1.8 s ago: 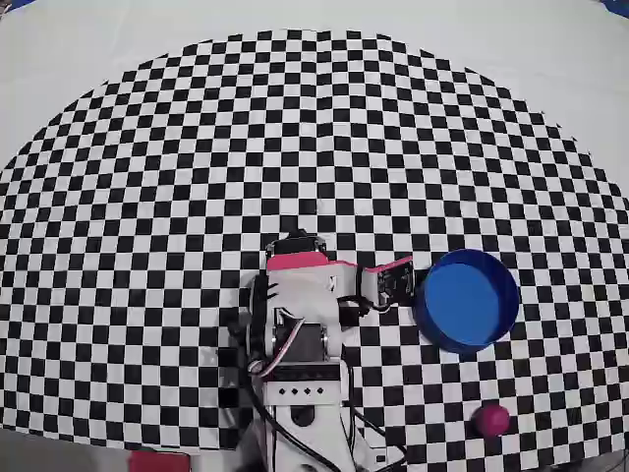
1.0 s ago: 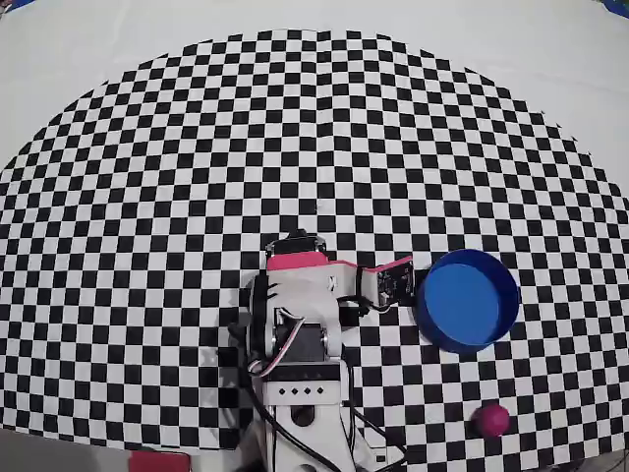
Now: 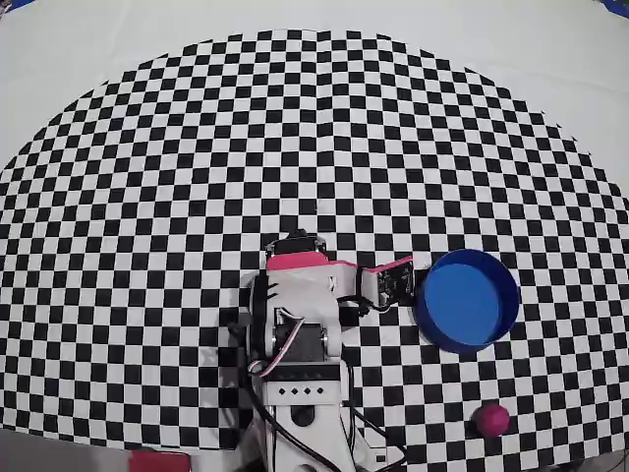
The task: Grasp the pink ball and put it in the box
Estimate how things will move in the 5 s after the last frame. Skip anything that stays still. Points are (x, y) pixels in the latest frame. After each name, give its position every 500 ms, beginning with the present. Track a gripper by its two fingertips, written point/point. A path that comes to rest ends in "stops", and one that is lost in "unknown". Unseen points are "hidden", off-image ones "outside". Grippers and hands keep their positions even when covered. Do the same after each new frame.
gripper: (306, 215)/(306, 215) (306, 215)/(306, 215) (306, 215)/(306, 215) (306, 215)/(306, 215) (306, 215)/(306, 215) (306, 215)/(306, 215) (306, 203)/(306, 203) (304, 141)/(304, 141) (312, 129)/(296, 118) (315, 130)/(282, 129) (327, 131)/(293, 131)

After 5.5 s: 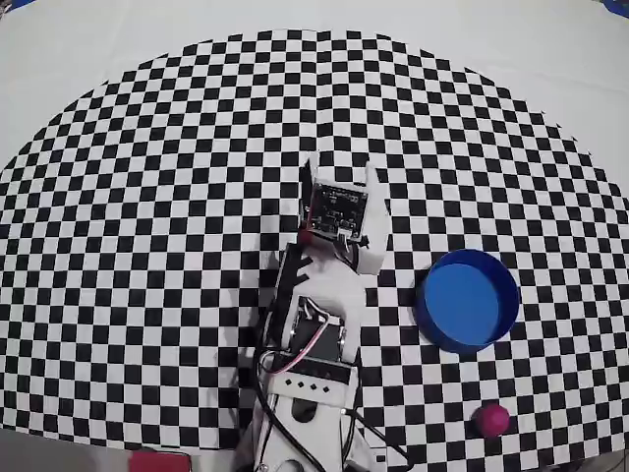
gripper: (371, 136)/(337, 132) (409, 147)/(376, 138) (454, 164)/(422, 150) (497, 191)/(464, 170) (531, 220)/(501, 193) (565, 263)/(540, 231) (594, 322)/(578, 285) (602, 352)/(591, 313) (605, 376)/(598, 336) (607, 392)/(603, 352) (607, 404)/(605, 365)

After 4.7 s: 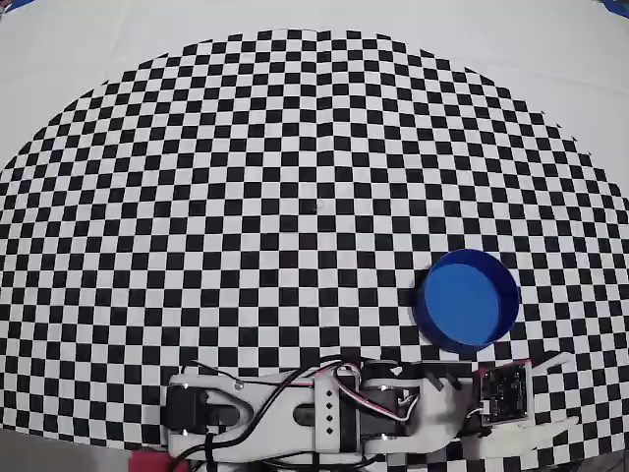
gripper: (607, 397)/(604, 358) (607, 405)/(605, 366) (601, 412)/(600, 374) (590, 419)/(589, 382) (585, 423)/(585, 381) (580, 425)/(579, 379) (571, 428)/(570, 384) (563, 430)/(563, 386) (555, 434)/(555, 391) (550, 436)/(550, 394) (543, 438)/(543, 396)

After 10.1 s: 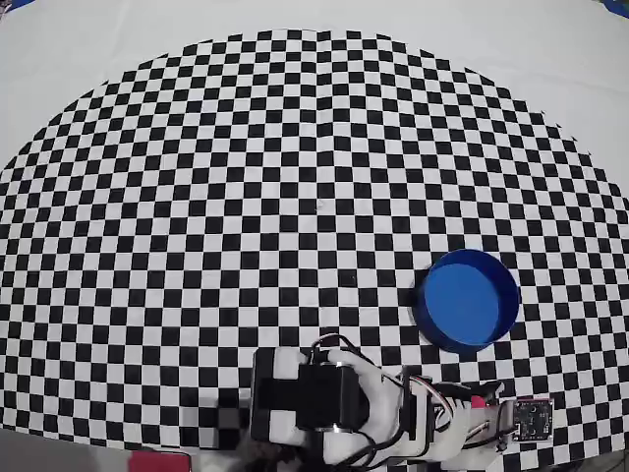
gripper: (542, 436)/(541, 396) (542, 436)/(541, 397) (543, 436)/(543, 420) (552, 440)/(552, 423) (570, 442)/(571, 425) (585, 445)/(587, 427) (591, 437)/(592, 419) (596, 402)/(595, 384) (595, 365)/(590, 347) (590, 327)/(583, 309) (574, 303)/(565, 286)

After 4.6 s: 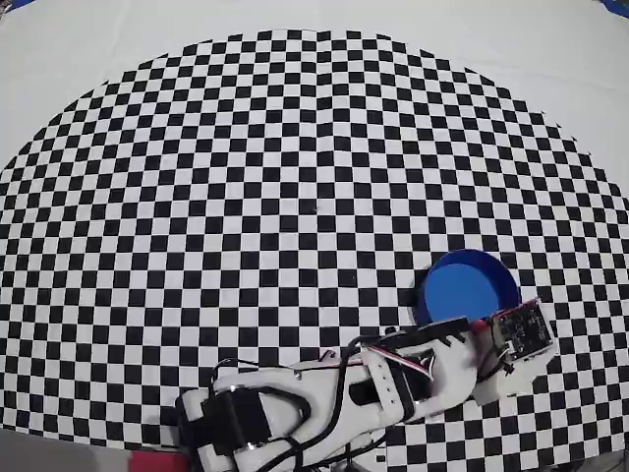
gripper: (587, 322)/(579, 305) (570, 297)/(561, 280) (548, 272)/(537, 258) (536, 262)/(523, 248) (528, 260)/(516, 246) (525, 261)/(512, 248) (523, 264)/(510, 250) (521, 266)/(509, 252) (521, 266)/(509, 252) (521, 266)/(509, 252) (524, 268)/(495, 235)

